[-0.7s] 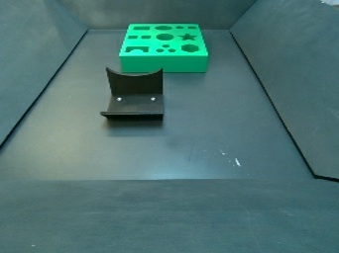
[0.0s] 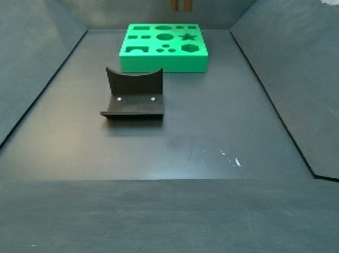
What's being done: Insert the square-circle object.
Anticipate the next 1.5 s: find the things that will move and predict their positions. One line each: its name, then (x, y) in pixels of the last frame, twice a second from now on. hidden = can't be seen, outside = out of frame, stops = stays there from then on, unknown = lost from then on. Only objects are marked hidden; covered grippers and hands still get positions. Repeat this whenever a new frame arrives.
brown square-circle peg: (181, 4) (183, 8) (188, 11) (188, 12)

